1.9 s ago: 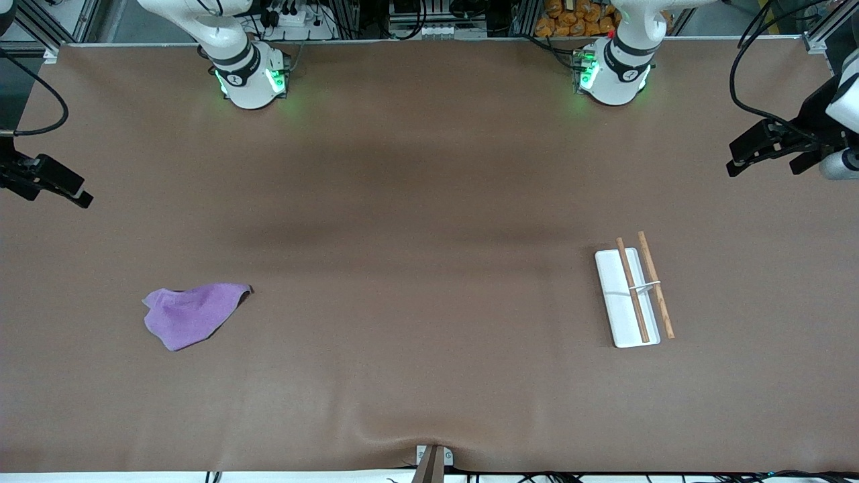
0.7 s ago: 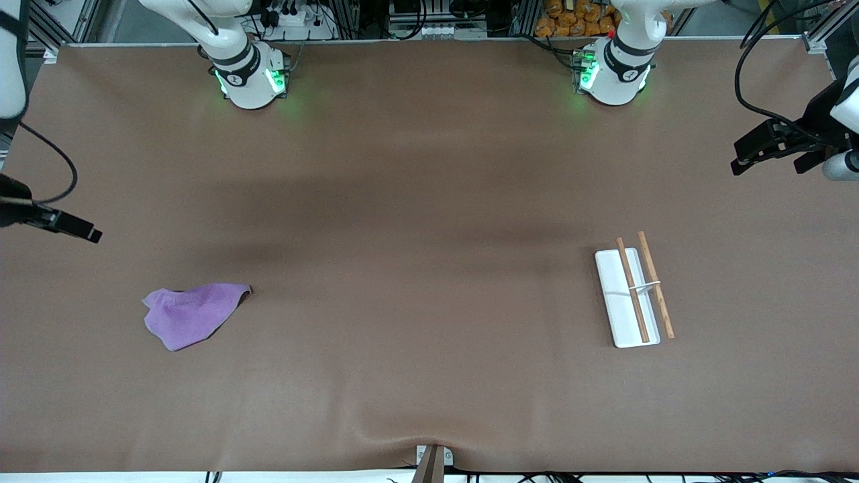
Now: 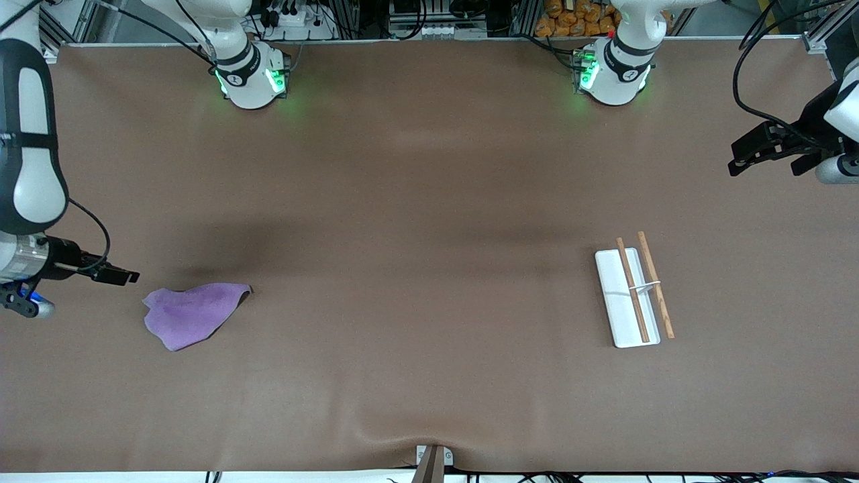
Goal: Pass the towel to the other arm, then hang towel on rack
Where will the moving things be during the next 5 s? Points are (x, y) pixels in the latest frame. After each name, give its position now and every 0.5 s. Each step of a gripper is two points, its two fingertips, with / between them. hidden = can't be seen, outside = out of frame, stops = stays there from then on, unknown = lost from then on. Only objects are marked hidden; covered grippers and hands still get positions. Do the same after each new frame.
purple towel: (193, 313) (193, 313) (193, 313) (196, 312) (202, 311) (219, 305) (251, 297) (290, 293) (331, 290) (384, 287) (445, 278)
robot's left gripper: (732, 171)/(790, 171) (732, 170)/(790, 169) (732, 169)/(789, 169) (731, 169)/(788, 169) (729, 170)/(786, 170) (728, 170)/(785, 170) (727, 171)/(784, 171) (725, 172)/(782, 172) (719, 187)/(774, 187) (710, 205)/(763, 205) (662, 240)/(702, 241)
robot's right gripper: (104, 262)/(135, 277) (133, 277)/(160, 291) (157, 285)/(180, 297) (169, 296)/(182, 303) (184, 298)/(185, 299) (190, 296)/(191, 297) (218, 287)/(220, 287) (273, 284)/(274, 285) (322, 276)/(323, 278) (374, 274)/(374, 275) (440, 263)/(441, 265)

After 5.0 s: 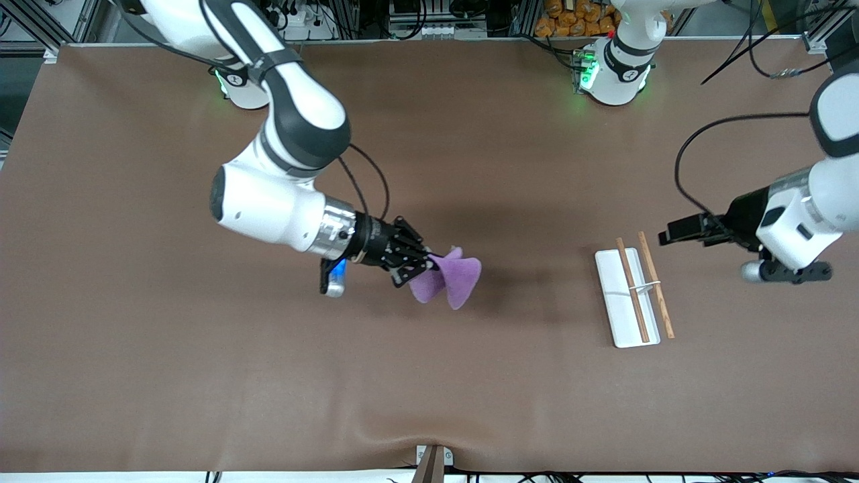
purple towel: (448, 278) (491, 269) (509, 258) (510, 261) (510, 262) (498, 259) (498, 260) (501, 257) (576, 267) (662, 278) (682, 263)
robot's left gripper: (659, 242)/(699, 243) (623, 287)/(650, 284) (587, 302)/(607, 295) (537, 298)/(561, 293) (505, 297)/(530, 292) (483, 294)/(506, 287) (483, 295)/(498, 290) (495, 285)/(497, 284) (534, 285)/(535, 285) (645, 264)/(646, 264) (709, 238)/(710, 238)
robot's right gripper: (443, 263)/(443, 265) (485, 251)/(485, 253) (509, 242)/(509, 243) (507, 247)/(507, 249) (507, 247)/(507, 249) (506, 248)/(506, 250) (506, 248)/(506, 250) (506, 248)/(506, 250) (506, 249)/(506, 251) (501, 237)/(497, 268) (460, 257)/(457, 296)

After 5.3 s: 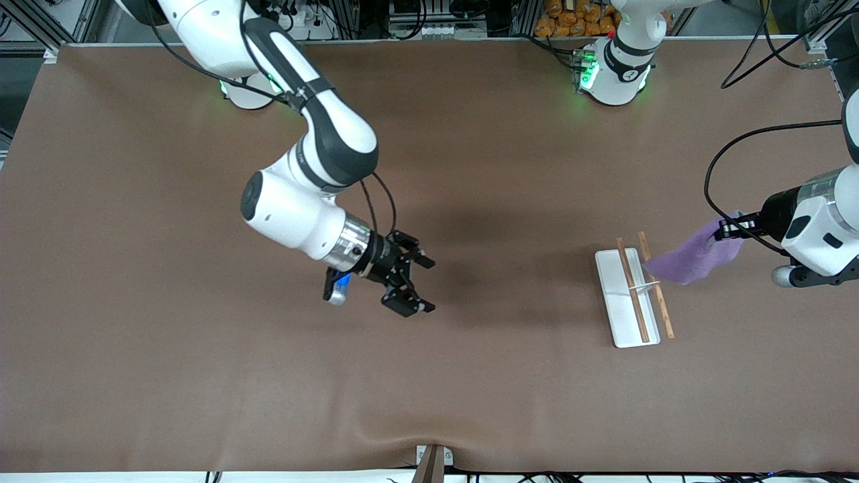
purple towel: (693, 255) (667, 255) (669, 255) (662, 250) (663, 251) (664, 252) (663, 252) (657, 252) (626, 252) (611, 257) (632, 267)
robot's left gripper: (716, 234)/(718, 234) (716, 233)/(717, 233) (719, 233)/(720, 233) (719, 233)/(720, 233) (719, 233)/(720, 233) (719, 233)/(721, 233) (722, 233)/(724, 233) (710, 232)/(712, 232) (668, 227)/(669, 227) (647, 242)/(647, 242) (673, 257)/(673, 257)
robot's right gripper: (430, 268)/(431, 308) (382, 274)/(394, 310) (330, 277)/(345, 313) (261, 276)/(287, 306) (176, 280)/(214, 298) (110, 272)/(154, 282) (107, 223)/(153, 231) (97, 210)/(145, 218) (84, 204)/(135, 211) stops

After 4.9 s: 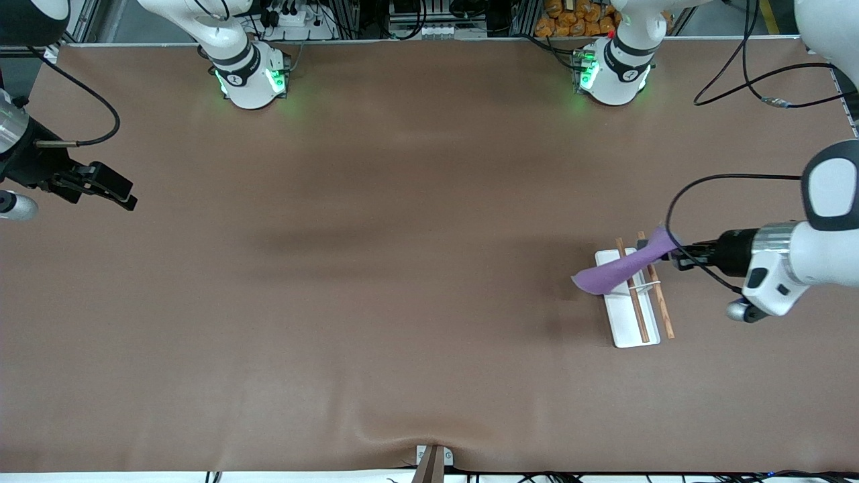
purple towel: (624, 266) (647, 270) (650, 273) (649, 274) (637, 277) stops
robot's left gripper: (661, 254)/(662, 254) (699, 267)/(700, 267) (702, 278)/(703, 278) (709, 278)/(710, 278) (711, 281)/(724, 277) (736, 277)/(767, 268) (771, 262)/(815, 262) (801, 247)/(854, 251) (803, 227)/outside (800, 221)/(856, 227) (786, 203)/(845, 212)

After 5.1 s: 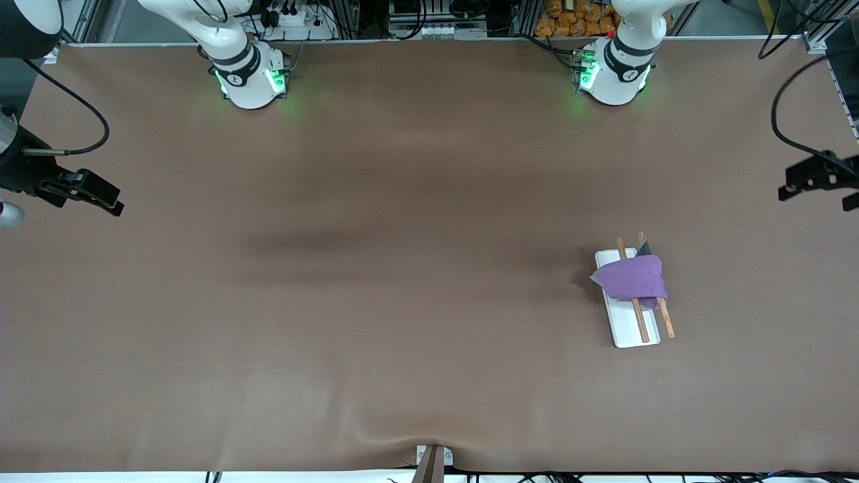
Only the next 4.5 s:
robot's left gripper: (780, 195)/(839, 204) (739, 166)/(796, 170) (718, 163)/(772, 163) (712, 163)/(766, 163) (711, 160)/(766, 160) (714, 163)/(771, 164) (726, 165)/(784, 164) (735, 167)/(794, 165) (737, 164)/(795, 162) (739, 158)/(797, 156)

